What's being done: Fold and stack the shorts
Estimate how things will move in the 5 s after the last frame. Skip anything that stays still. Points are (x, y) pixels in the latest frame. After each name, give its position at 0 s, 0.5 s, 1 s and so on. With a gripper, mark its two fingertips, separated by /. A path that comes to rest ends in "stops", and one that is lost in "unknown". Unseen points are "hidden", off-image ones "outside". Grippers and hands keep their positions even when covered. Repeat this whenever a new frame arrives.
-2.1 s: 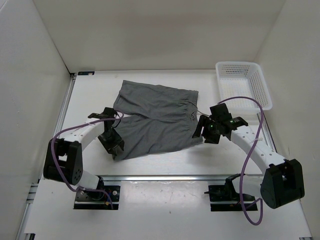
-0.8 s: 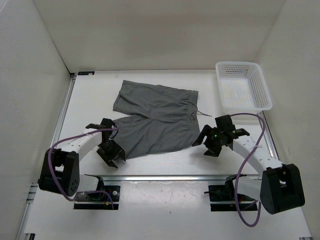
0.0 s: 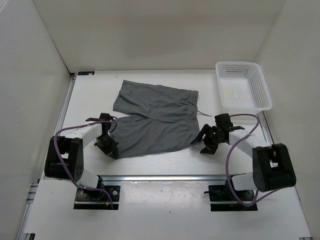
grey shorts: (156, 119) (155, 118) (161, 119) (161, 114) (163, 111) (166, 109) (166, 109) (167, 108) (163, 116) (160, 128) (159, 134)
robot's left gripper: (116, 158)/(116, 158) (115, 149)/(115, 149) (114, 144)/(114, 144) (113, 124)/(113, 124) (122, 85)/(122, 85) (119, 86)/(131, 79) (114, 116)/(127, 108) (128, 113)/(129, 112) (120, 114)/(121, 114) (115, 134)/(117, 133) (108, 126)/(120, 119)
robot's right gripper: (192, 143)/(200, 151) (194, 140)/(194, 140) (202, 144)/(202, 144) (207, 143)/(207, 143) (207, 115)/(207, 115) (205, 103)/(217, 111) (202, 120)/(215, 128) (200, 121)/(207, 126) (197, 128)/(197, 128) (202, 142)/(208, 145) (203, 131)/(216, 136)

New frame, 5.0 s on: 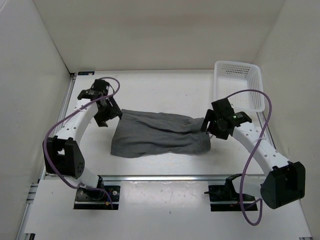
grey shorts: (159, 134) (159, 134) (159, 133) (160, 133) (161, 133) (161, 133) (160, 133) (159, 130) stops
robot's left gripper: (108, 126)/(120, 119) (117, 121)/(131, 116) (125, 115)/(125, 115) (119, 116)/(130, 112) (127, 117)/(127, 117) (118, 113)/(129, 110) (128, 116)/(129, 116) (124, 112)/(124, 112) (122, 104)/(132, 101) (123, 111)/(123, 111) (122, 116)/(122, 116)
robot's right gripper: (203, 131)/(216, 136) (192, 125)/(203, 131) (195, 125)/(195, 125) (196, 121)/(196, 121) (196, 122)/(196, 122) (196, 122)/(196, 122) (196, 122)/(196, 122) (196, 121)/(196, 121) (191, 105)/(204, 113) (195, 120)/(195, 120) (203, 118)/(203, 118)

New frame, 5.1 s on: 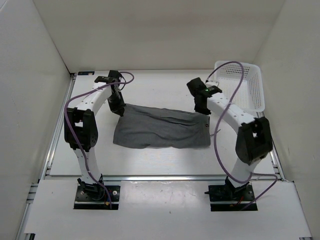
grey shorts: (161, 128) (161, 128) (161, 128) (161, 128) (161, 128) (159, 128) (151, 126) (165, 129) (169, 131) stops
robot's left gripper: (123, 115)/(123, 115) (128, 115)/(128, 115) (127, 114)/(127, 114) (114, 122)/(123, 119) (109, 132)/(123, 126) (126, 130)/(126, 130) (115, 110)/(115, 110) (169, 113)/(170, 113) (155, 114)/(171, 115) (106, 117)/(122, 111) (90, 122)/(106, 114)
robot's right gripper: (203, 112)/(206, 113) (215, 103)/(215, 103) (212, 99)/(220, 102) (200, 113)/(217, 117) (199, 129)/(216, 133) (201, 127)/(218, 131) (204, 128)/(221, 132) (210, 130)/(226, 136) (210, 134)/(227, 140) (163, 124)/(179, 118) (170, 116)/(171, 116)

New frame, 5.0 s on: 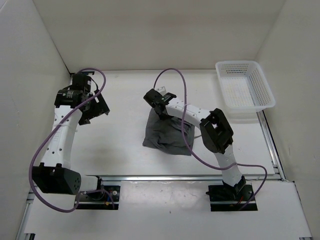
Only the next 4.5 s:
robot's left gripper: (91, 121)/(107, 113) (95, 124)/(111, 117) (141, 133)/(142, 133) (149, 141)/(158, 141) (155, 140)/(155, 140) (155, 140)/(155, 140) (151, 136)/(156, 135) (158, 136)/(158, 136) (157, 128)/(157, 128) (158, 118)/(158, 118)
robot's right gripper: (169, 117)/(171, 117) (188, 107)/(201, 107) (194, 121)/(195, 121) (184, 141)/(191, 143) (186, 142)/(186, 142) (189, 144)/(189, 144) (190, 142)/(198, 142) (192, 133)/(192, 133) (193, 118)/(193, 118) (191, 117)/(191, 117)

